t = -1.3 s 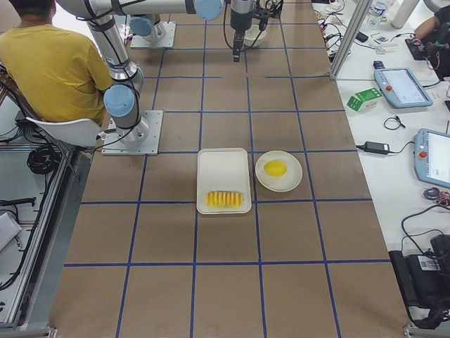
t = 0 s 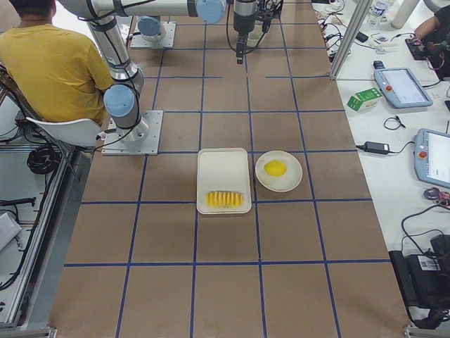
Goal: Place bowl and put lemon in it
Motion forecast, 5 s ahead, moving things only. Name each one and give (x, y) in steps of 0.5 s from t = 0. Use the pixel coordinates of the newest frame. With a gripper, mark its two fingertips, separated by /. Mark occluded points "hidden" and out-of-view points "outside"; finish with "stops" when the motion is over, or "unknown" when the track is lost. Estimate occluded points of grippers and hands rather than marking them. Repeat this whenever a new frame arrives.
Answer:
white bowl: (254, 37) (254, 37) (254, 37) (254, 37) (254, 37) (254, 39) (254, 41) (253, 50) (251, 62) (250, 65) (250, 68)
yellow lemon: (276, 168) (276, 168) (276, 168) (276, 168) (276, 168) (275, 167) (275, 166) (273, 153) (269, 131) (264, 107) (260, 85)
left gripper: (240, 64)/(240, 57) (249, 72)/(248, 65) (255, 94)/(255, 86) (260, 124)/(259, 115) (265, 152)/(264, 142) (268, 161)/(267, 152) (271, 170)/(270, 161) (269, 160)/(268, 152) (264, 139)/(263, 131) (259, 114)/(258, 107) (253, 92)/(253, 85)
right gripper: outside outside outside outside (253, 33)/(253, 28) (253, 35)/(253, 31) (253, 37)/(253, 33) (251, 44)/(251, 42) (248, 56)/(248, 53) (249, 56)/(249, 51) (249, 55)/(249, 49)

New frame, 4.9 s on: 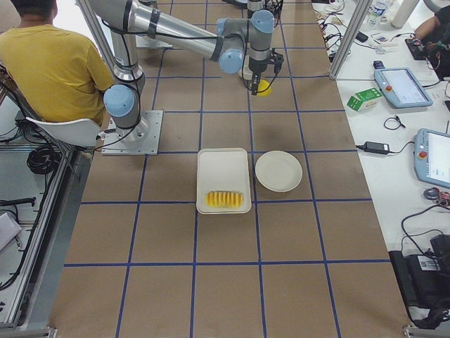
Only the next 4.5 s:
yellow lemon: (261, 88) (256, 77) (252, 66) (249, 61) (248, 64) (249, 66) stops
left gripper: (255, 94)/(255, 88) (250, 83)/(250, 77) (246, 72)/(246, 66) (243, 67)/(243, 62) (243, 70)/(243, 63) (244, 69)/(244, 62) (245, 69)/(245, 61) (240, 67)/(240, 59) (232, 65)/(232, 57) (224, 63)/(224, 56)

